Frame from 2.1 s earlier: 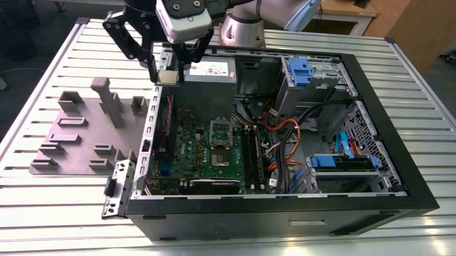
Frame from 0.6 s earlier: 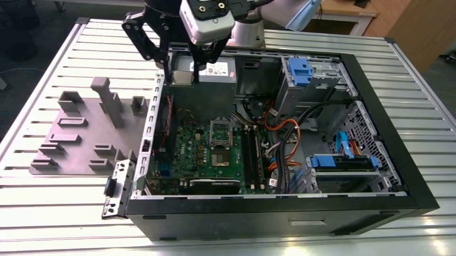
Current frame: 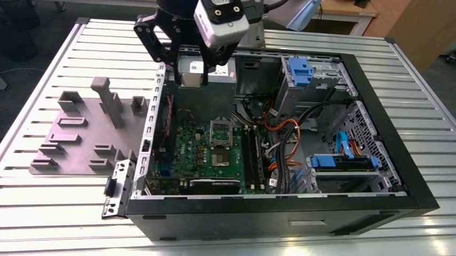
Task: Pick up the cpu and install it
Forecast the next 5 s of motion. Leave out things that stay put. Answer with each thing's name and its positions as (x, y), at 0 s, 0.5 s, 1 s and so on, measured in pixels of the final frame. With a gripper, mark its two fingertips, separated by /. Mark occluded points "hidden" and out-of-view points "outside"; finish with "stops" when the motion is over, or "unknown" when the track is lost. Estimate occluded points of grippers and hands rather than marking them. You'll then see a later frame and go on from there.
silver square CPU: (191, 80) (195, 80) (196, 80) (196, 80) (203, 81) (209, 81) (216, 81) (223, 82) (229, 82) (233, 83) (233, 83)
gripper: (205, 85)/(181, 84) (208, 85)/(185, 85) (209, 85)/(185, 85) (209, 85)/(185, 85) (212, 85)/(189, 85) (218, 85)/(195, 85) (227, 86)/(203, 85) (236, 86)/(213, 85) (244, 86)/(221, 86) stops

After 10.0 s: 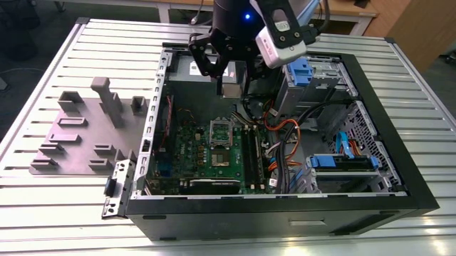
silver square CPU: (232, 91) (231, 92) (231, 94) (231, 95) (230, 97) (230, 98) (230, 100) stops
gripper: (244, 95)/(222, 94) (243, 96)/(222, 96) (243, 98)/(221, 97) (243, 99)/(221, 99) (243, 101)/(221, 100) (242, 102)/(221, 102) (242, 103)/(221, 103) stops

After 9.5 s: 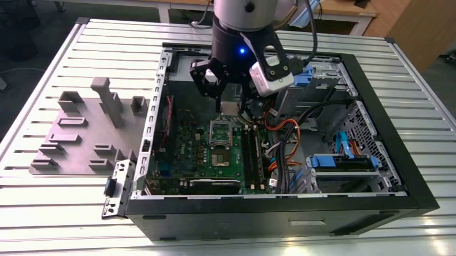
gripper: (241, 112)/(221, 112) (241, 113)/(221, 113) (241, 113)/(221, 113) (241, 114)/(221, 114) (241, 115)/(221, 115) (240, 116)/(221, 116) (240, 116)/(221, 116) (240, 118)/(221, 117) (240, 120)/(220, 120) stops

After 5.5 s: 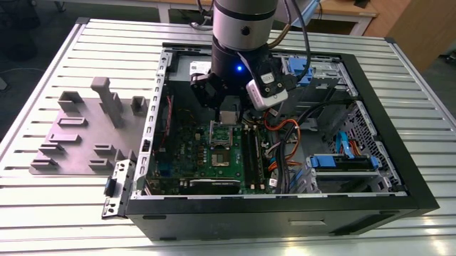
silver square CPU: (228, 117) (227, 119) (227, 121) (227, 124) (227, 127) (226, 129) (226, 132) (226, 136) (226, 139) (225, 142) (224, 144)
gripper: (240, 121)/(220, 121) (240, 122)/(220, 122) (239, 125)/(220, 125) (239, 127)/(220, 127) (239, 127)/(220, 127) (238, 131)/(220, 131) (238, 136)/(219, 136) (238, 139)/(219, 140) (237, 143)/(219, 143) (237, 145)/(219, 146) (236, 146)/(219, 147)

